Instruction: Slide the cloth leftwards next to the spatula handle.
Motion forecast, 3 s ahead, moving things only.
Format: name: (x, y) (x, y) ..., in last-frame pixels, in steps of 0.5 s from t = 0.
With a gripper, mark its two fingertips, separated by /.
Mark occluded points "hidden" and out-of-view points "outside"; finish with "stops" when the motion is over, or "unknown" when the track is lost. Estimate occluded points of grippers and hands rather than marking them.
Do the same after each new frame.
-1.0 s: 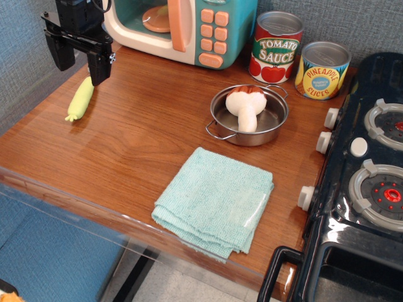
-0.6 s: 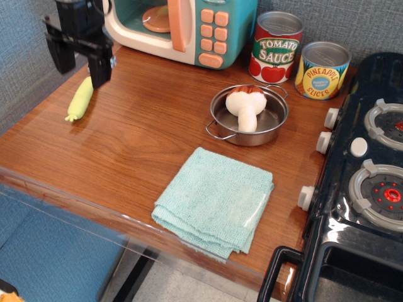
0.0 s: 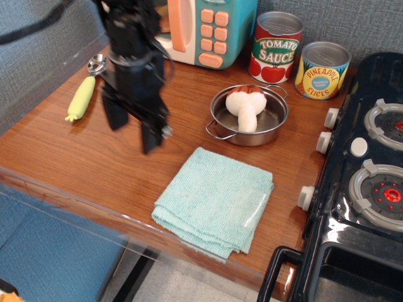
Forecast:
light blue folded cloth: (214, 203) (214, 203) (214, 203) (185, 178) (156, 153) (125, 145) (111, 147)
black robot gripper: (117, 128)/(150, 152) (162, 161)/(197, 191) (190, 184)/(227, 214) (162, 162)/(196, 187) (135, 140)/(166, 161) (106, 130)/(137, 149) (94, 128)/(125, 148)

